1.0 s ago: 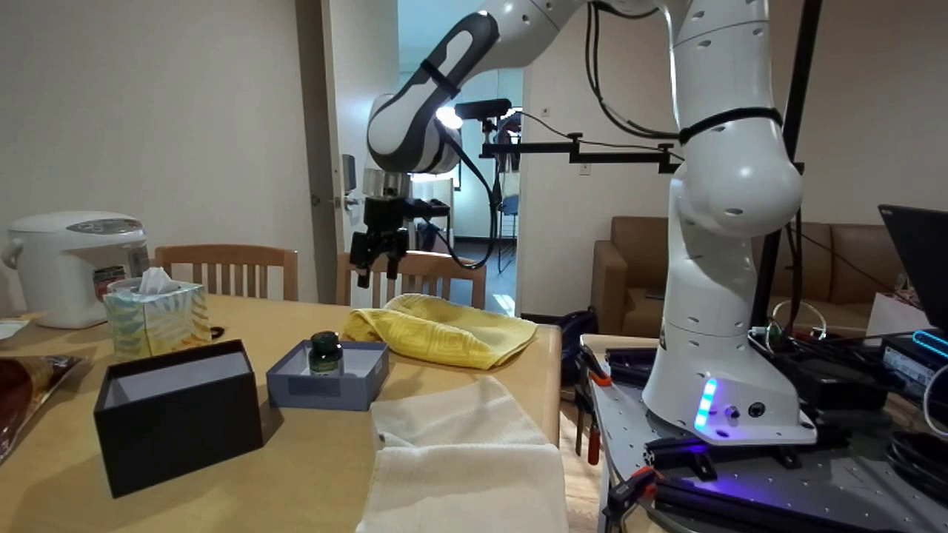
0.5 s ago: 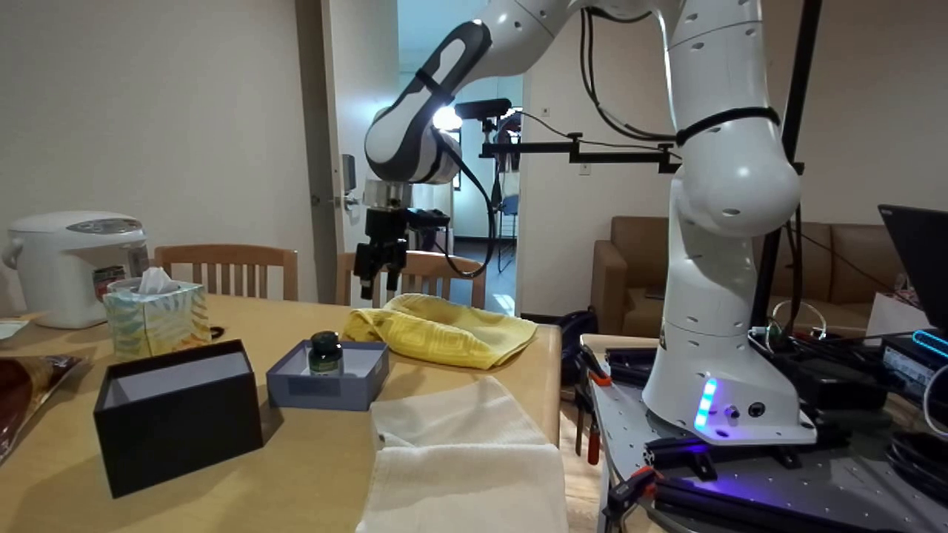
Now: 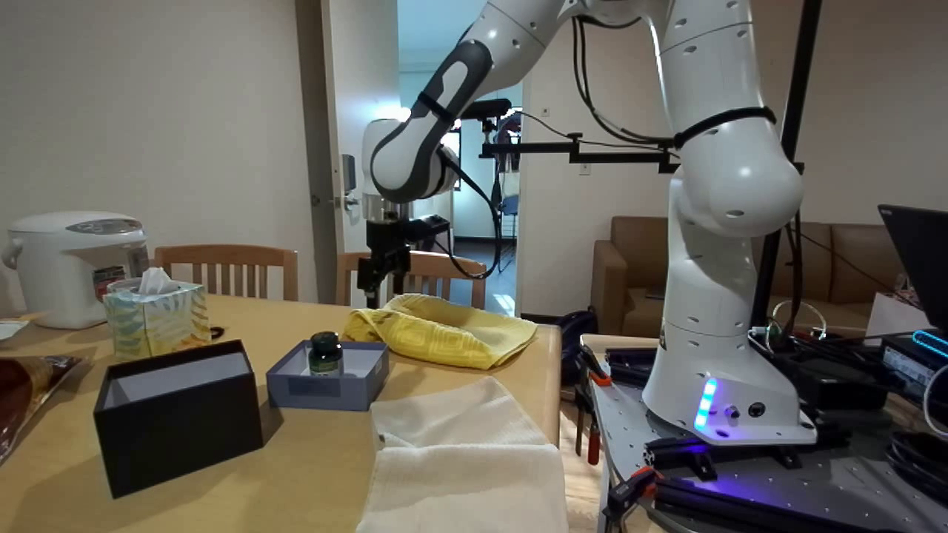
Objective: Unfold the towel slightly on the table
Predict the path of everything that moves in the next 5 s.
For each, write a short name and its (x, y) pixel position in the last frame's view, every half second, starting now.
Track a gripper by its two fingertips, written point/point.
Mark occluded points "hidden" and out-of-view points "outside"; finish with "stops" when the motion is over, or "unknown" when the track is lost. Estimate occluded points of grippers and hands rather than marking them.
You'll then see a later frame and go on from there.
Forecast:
gripper: (397, 294)/(373, 308) (393, 309)/(368, 325) (386, 318)/(371, 328) (380, 322)/(378, 323) (380, 318)/(379, 318) (357, 304)/(356, 304) (362, 311)/(361, 312) (385, 332)/(378, 337) (395, 332)/(375, 346) (388, 299)/(373, 310) (419, 273)/(422, 272)

